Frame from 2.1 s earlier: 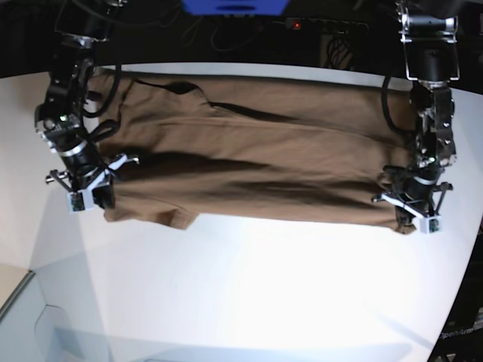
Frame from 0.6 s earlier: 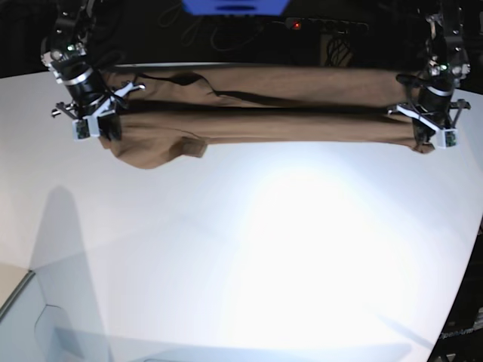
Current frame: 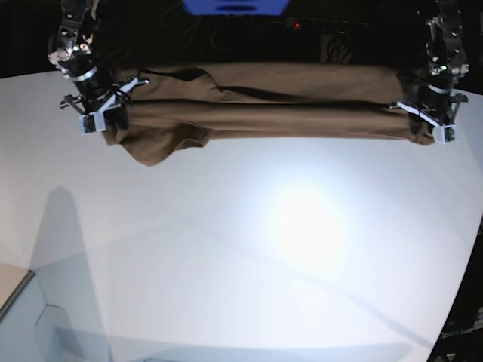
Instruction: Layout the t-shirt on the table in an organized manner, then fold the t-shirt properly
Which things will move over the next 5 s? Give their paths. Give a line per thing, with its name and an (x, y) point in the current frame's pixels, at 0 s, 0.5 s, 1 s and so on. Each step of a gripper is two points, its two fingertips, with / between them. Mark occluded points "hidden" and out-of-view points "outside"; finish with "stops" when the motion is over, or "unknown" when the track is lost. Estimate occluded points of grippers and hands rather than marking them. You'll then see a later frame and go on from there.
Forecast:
brown t-shirt: (257, 106) (255, 102) (255, 103) (258, 115) (258, 118) (259, 119) (259, 120) (258, 121) (250, 126) (235, 127) (217, 125)
robot's left gripper: (421, 128)/(412, 129) (434, 124)/(409, 125) (429, 109)/(406, 112) (423, 139)/(400, 142) (426, 158)/(401, 162) (429, 145)/(406, 150) (424, 136)/(401, 141) (421, 139)/(405, 143) (414, 149)/(411, 150) (321, 155)/(317, 154) (241, 148)/(237, 147)
robot's right gripper: (124, 126)/(121, 127) (123, 133)/(121, 133) (124, 133)/(121, 134) (122, 151)/(120, 151) (122, 152)/(119, 153) (122, 152)/(119, 152) (122, 152)/(119, 152) (122, 152)/(119, 152) (123, 151)/(120, 151) (125, 150)/(122, 150) (126, 146)/(124, 146)

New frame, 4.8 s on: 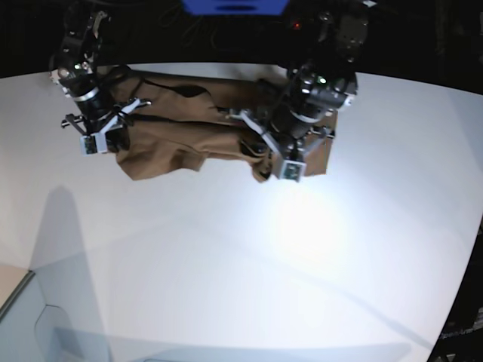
brown t-shirt: (219, 125) (214, 125) (212, 125) (211, 124) (211, 124) (211, 124) (211, 124) (211, 124) (211, 123) stops
robot's left gripper: (260, 151)/(256, 150) (237, 146)/(233, 145) (228, 147)/(205, 139) (266, 158)/(240, 151) (313, 148)/(290, 145) stops
robot's right gripper: (126, 146)/(124, 147) (126, 146)/(124, 146) (126, 146)/(124, 146) (126, 146)/(123, 147) (125, 154)/(110, 157) (126, 158)/(109, 162) (132, 179)/(109, 183) (135, 173)/(133, 174) (127, 150)/(126, 151) (133, 123)/(132, 123) (118, 122)/(117, 122)

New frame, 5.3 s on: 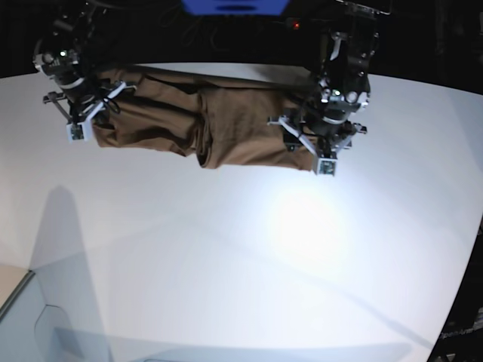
brown t-shirt: (209, 119) (209, 119) (210, 119) (209, 120) (205, 125) (201, 130) (209, 132) (251, 130) (260, 138) stops
robot's left gripper: (315, 148)/(291, 145) (315, 148)/(291, 145) (315, 148)/(291, 145) (315, 148)/(291, 145) (312, 147)/(289, 145) (349, 164)/(326, 167) (332, 142)/(332, 142) (318, 150)/(317, 150) (318, 150)/(318, 150) (318, 152)/(318, 152) (339, 148)/(338, 148)
robot's right gripper: (105, 116)/(104, 116) (120, 102)/(119, 102) (129, 106)/(102, 109) (140, 109)/(110, 111) (134, 124)/(128, 124) (115, 136)/(110, 137) (134, 137)/(129, 138) (225, 130)/(220, 132) (258, 159)/(253, 163) (289, 145)/(285, 149) (307, 129)/(290, 149)

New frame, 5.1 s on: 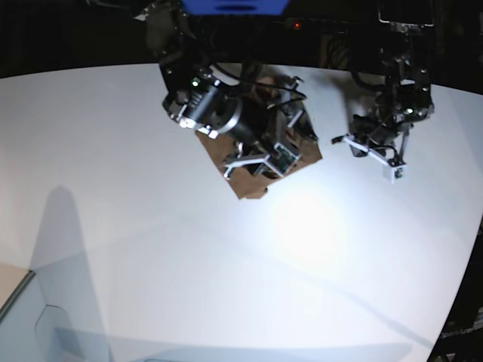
brown t-shirt: (260, 140) (261, 139) (264, 138) (265, 138) (265, 138) (265, 138) (265, 138) (270, 144) (274, 149) (277, 155) (279, 159)
robot's left gripper: (354, 145)/(354, 145) (396, 132)/(396, 132) (398, 126)/(398, 126) (396, 114)/(395, 114) (370, 111)/(370, 111) (362, 140)/(341, 149) (329, 145)/(313, 152) (323, 164)/(321, 164) (326, 182)/(325, 183) (329, 199)/(328, 200) (329, 210)/(328, 211)
robot's right gripper: (311, 137)/(293, 159) (284, 140)/(264, 161) (314, 129)/(298, 149) (318, 150)/(302, 168) (286, 178)/(263, 196) (250, 157)/(228, 174) (248, 154)/(226, 170) (248, 154)/(226, 170) (245, 153)/(223, 169) (245, 135)/(226, 149) (246, 133)/(227, 147)

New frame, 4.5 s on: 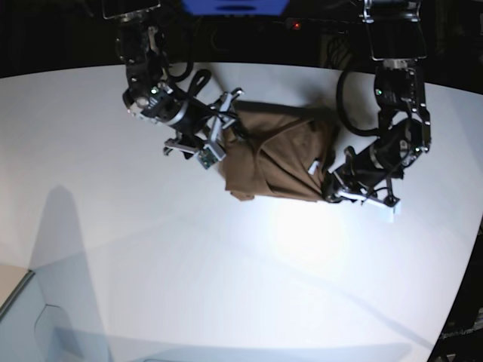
brown t-shirt: (277, 155) (279, 159) (277, 158) (273, 160) (270, 162) (253, 160) (216, 154) (204, 156) (202, 168) (207, 181) (210, 183)
robot's left gripper: (329, 199)/(328, 200) (329, 210)/(328, 211) (319, 205)/(315, 206) (362, 194)/(334, 207) (326, 178)/(292, 182) (280, 188)/(263, 184) (227, 201)/(221, 192) (195, 186)/(194, 175) (195, 211)/(196, 172) (205, 253)/(203, 205) (236, 274)/(216, 225)
robot's right gripper: (245, 135)/(226, 149) (246, 133)/(227, 147) (245, 145)/(225, 160) (230, 149)/(207, 165) (225, 147)/(202, 163) (134, 153)/(109, 160) (26, 121)/(5, 117) (27, 101)/(7, 94) (27, 96)/(7, 90) (28, 92)/(8, 86) (50, 108)/(29, 103)

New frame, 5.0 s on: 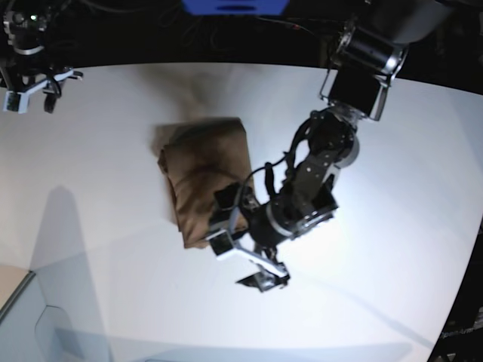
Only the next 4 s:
brown t-shirt: (210, 183) (210, 183) (220, 189) stops
robot's left gripper: (236, 274)/(216, 225) (417, 186)/(377, 161) (455, 133)/(413, 114) (437, 133)/(404, 121) (406, 88)/(406, 88) (381, 28)/(381, 28) (340, 19)/(340, 19) (329, 36)/(329, 36) (332, 37)/(332, 37)
robot's right gripper: (50, 108)/(29, 103) (123, 155)/(100, 156) (188, 150)/(166, 156) (143, 137)/(121, 140) (64, 87)/(62, 87) (88, 38)/(88, 38) (100, 31)/(100, 31) (129, 14)/(129, 14) outside

